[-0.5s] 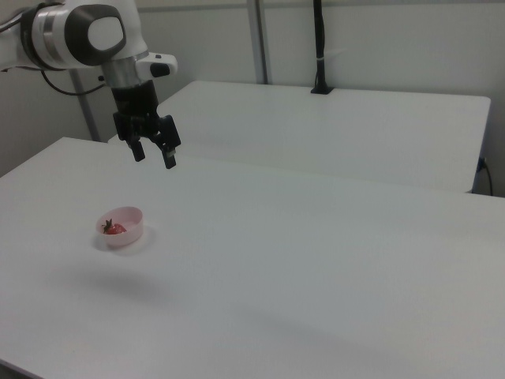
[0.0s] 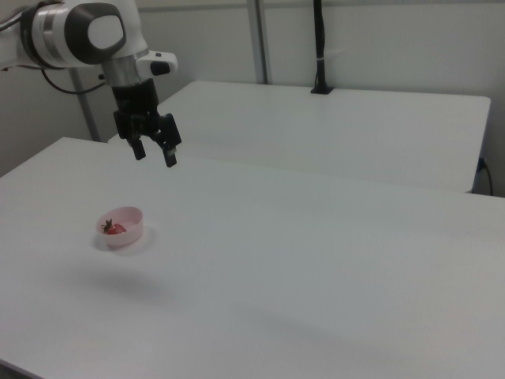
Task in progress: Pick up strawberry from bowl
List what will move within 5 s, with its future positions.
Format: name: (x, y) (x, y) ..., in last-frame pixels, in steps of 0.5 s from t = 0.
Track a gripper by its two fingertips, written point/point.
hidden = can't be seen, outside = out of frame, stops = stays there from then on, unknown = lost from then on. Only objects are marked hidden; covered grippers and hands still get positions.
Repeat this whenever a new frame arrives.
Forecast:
gripper: (173, 166)/(144, 159) (176, 173)/(146, 170) (141, 192)/(114, 189) (128, 208)/(110, 200) (125, 223)/(111, 216) (127, 235)/(113, 228) (125, 235)/(115, 231) (126, 235)/(118, 231) (128, 231)/(120, 226) (129, 231)/(102, 225) (130, 225)/(100, 220)

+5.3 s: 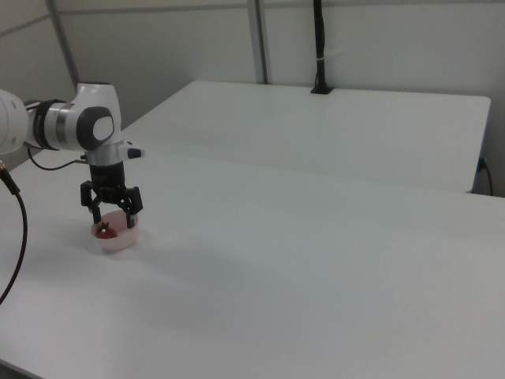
red strawberry: (107, 232) (108, 232) (110, 232) (111, 232) (112, 232) (118, 230) (143, 221) (167, 213) (193, 220) (221, 238) (249, 256)
gripper: (130, 227)/(100, 223) (130, 233)/(98, 230) (127, 236)/(100, 234) (125, 236)/(101, 234) (127, 239)/(104, 237) (123, 238)/(109, 237) (123, 224)/(109, 223) (146, 198)/(133, 197) (235, 238)/(218, 235) (247, 240)/(214, 235) (222, 189)/(191, 185)

